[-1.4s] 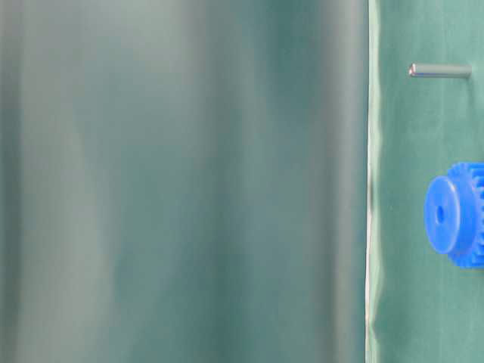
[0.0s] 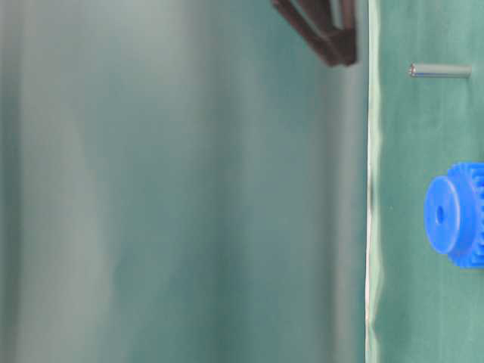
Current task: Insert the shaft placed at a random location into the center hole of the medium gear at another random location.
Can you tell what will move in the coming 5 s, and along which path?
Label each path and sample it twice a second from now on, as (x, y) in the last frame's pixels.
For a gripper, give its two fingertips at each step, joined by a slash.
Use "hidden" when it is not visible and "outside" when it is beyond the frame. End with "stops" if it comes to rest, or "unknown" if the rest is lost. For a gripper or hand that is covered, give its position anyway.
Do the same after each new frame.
silver metal shaft: (440, 71) (440, 71) (440, 71) (420, 77) (365, 84) (369, 128) (374, 179) (390, 217) (419, 216) (448, 216) (454, 216)
black robot gripper: (351, 62)/(334, 64) (388, 72)/(374, 72) (424, 82)/(414, 81) (398, 88)/(391, 87) (344, 96)/(339, 94) (346, 140)/(341, 138) (349, 193)/(344, 190) (364, 231)/(359, 228) (395, 231)/(389, 228) (424, 230)/(418, 227) (429, 230)/(423, 227)

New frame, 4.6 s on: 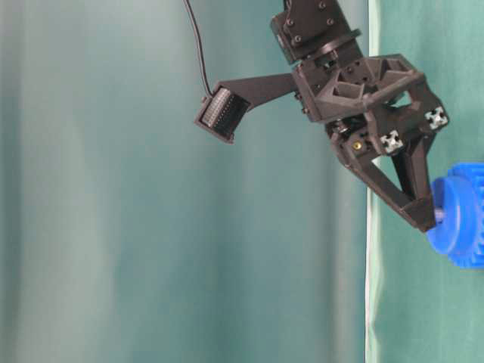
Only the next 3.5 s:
black robot gripper: (429, 229)/(423, 227) (429, 231)/(423, 228) (445, 240)/(410, 220) (387, 238)/(362, 221) (350, 221)/(332, 207) (289, 130)/(278, 127) (265, 60)/(261, 68) (256, 29)/(254, 41)

